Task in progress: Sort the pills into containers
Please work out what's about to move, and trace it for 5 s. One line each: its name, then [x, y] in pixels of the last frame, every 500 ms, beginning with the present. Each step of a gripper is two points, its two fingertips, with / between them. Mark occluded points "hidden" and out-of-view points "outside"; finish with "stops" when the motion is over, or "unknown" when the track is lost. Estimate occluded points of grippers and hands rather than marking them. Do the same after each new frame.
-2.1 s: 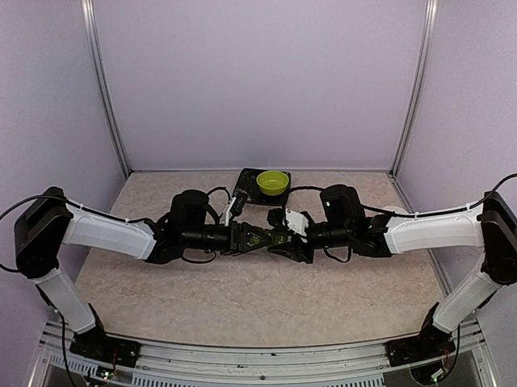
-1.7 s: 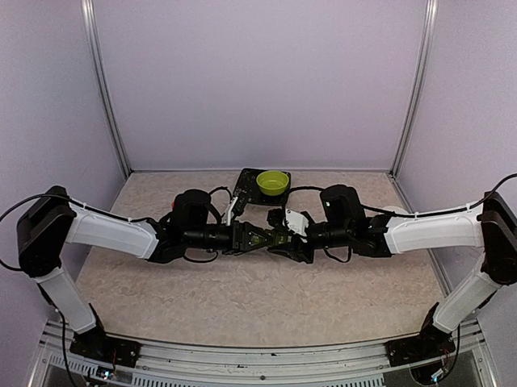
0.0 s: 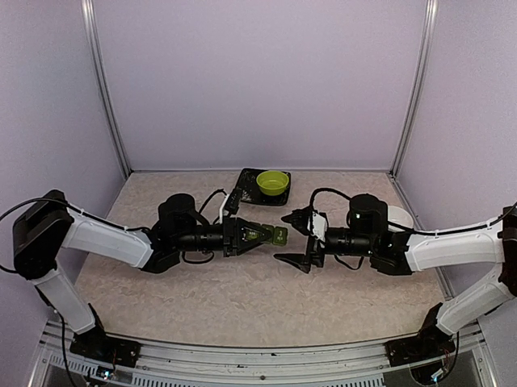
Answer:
robot's right gripper: [275, 257]/[282, 221] [279, 257]/[285, 224] [282, 248]/[287, 222] [283, 248]/[287, 224] [283, 248]/[287, 224] [283, 248]/[286, 225] [283, 246]/[285, 229] [281, 245]/[284, 228] [281, 245]/[284, 225] [282, 244]/[285, 224] [283, 251]/[288, 222]

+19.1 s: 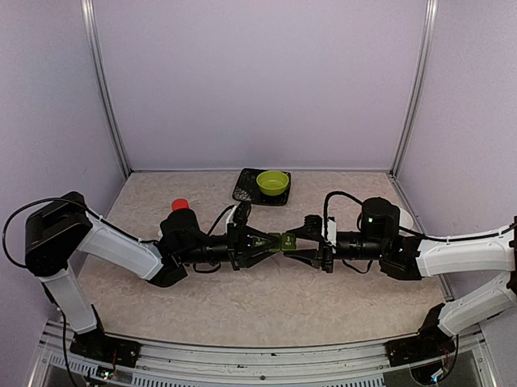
green pill organizer: [274, 242] [272, 243] [272, 244] [272, 246] [272, 246] [273, 245] [275, 247] [276, 250] [278, 252] [279, 255] [279, 258]
robot's left gripper: [278, 248]/[278, 242] [276, 250]/[277, 244] [276, 250]/[277, 245] [276, 251]/[277, 246] [276, 251]/[277, 246] [277, 252]/[278, 246] [278, 254]/[279, 249] [280, 256]/[281, 251] [282, 259]/[283, 253] [282, 262]/[283, 258] [282, 263]/[284, 260]
robot's right gripper: [284, 253]/[287, 236] [282, 255]/[284, 239] [280, 258]/[282, 235] [283, 248]/[289, 217] [286, 257]/[289, 221] [284, 251]/[292, 215] [288, 240]/[300, 205] [284, 235]/[298, 202] [283, 228]/[299, 196] [282, 231]/[299, 200] [282, 236]/[297, 205]

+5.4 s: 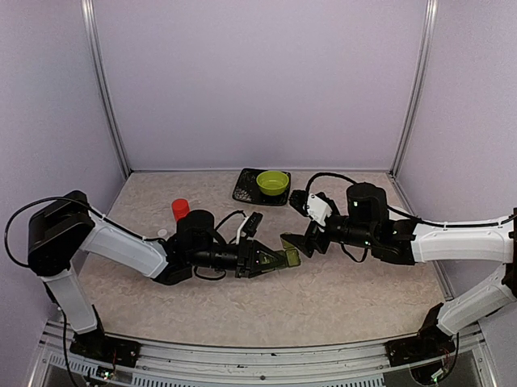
green pill organizer: [279, 259] [280, 257] [276, 253] [269, 246] [265, 242] [263, 247] [260, 247] stops
robot's left gripper: [282, 265]/[284, 261] [283, 263]/[285, 260] [278, 254]/[280, 250] [269, 249]/[272, 245] [267, 245]/[272, 240] [263, 250]/[269, 246] [256, 249]/[266, 242] [244, 241]/[262, 230] [239, 225]/[261, 215] [197, 192]/[223, 183] [165, 217]/[190, 206]
robot's right gripper: [283, 236]/[298, 205] [286, 231]/[303, 201] [295, 214]/[319, 183] [309, 212]/[337, 187] [308, 215]/[336, 192] [306, 219]/[333, 195] [305, 220]/[332, 196] [305, 220]/[332, 197] [306, 220]/[333, 197] [306, 219]/[335, 199] [307, 224]/[335, 204]

